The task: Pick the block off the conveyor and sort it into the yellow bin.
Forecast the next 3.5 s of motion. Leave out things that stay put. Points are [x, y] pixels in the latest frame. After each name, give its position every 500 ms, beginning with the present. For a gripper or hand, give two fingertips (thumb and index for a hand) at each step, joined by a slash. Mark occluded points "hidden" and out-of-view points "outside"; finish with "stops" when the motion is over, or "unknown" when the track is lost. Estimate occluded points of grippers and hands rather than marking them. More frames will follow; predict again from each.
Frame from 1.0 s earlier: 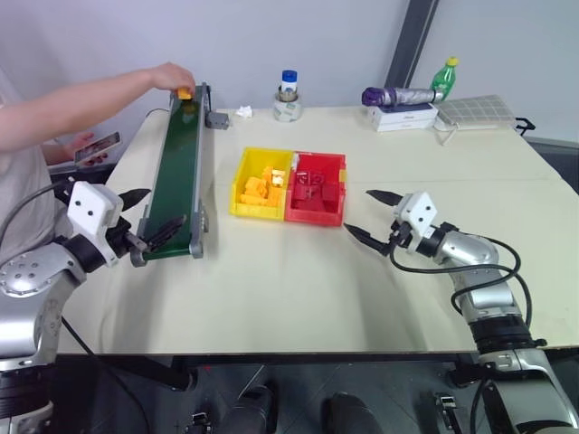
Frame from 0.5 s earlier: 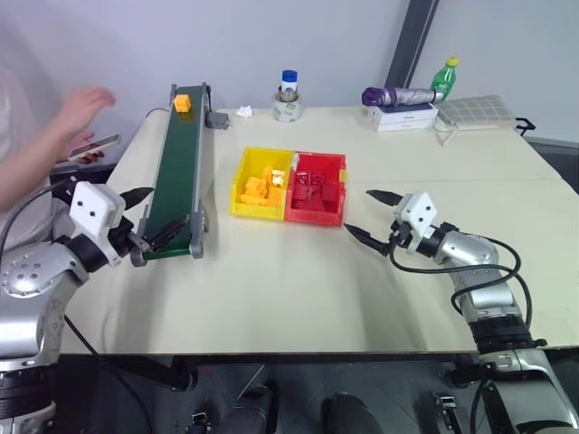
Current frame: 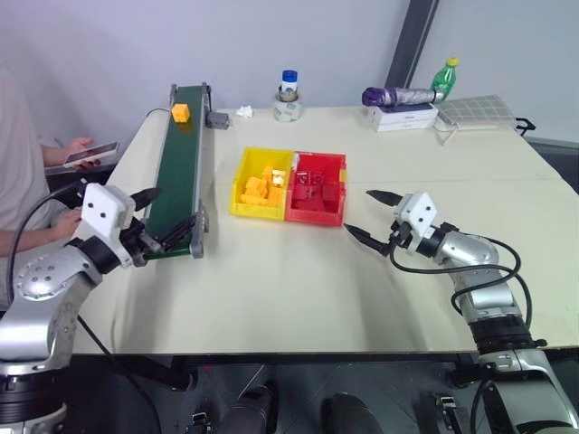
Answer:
yellow block: [180, 113] [181, 124] [184, 136] [181, 149] [177, 164] [174, 180] [202, 174] [245, 152]
left gripper: [161, 189]/[196, 216] [138, 197]/[183, 210] [128, 202]/[176, 208] [127, 184]/[176, 190] [134, 170]/[179, 177] [154, 178]/[188, 183] [190, 169]/[214, 170] [234, 147]/[258, 148]
hand on the right: [80, 212]/[91, 216] [79, 212]/[91, 214] [85, 207]/[96, 208] [84, 208]/[96, 208] [81, 210]/[93, 210] [79, 212]/[92, 212] [80, 205]/[97, 203] [84, 196]/[105, 190]

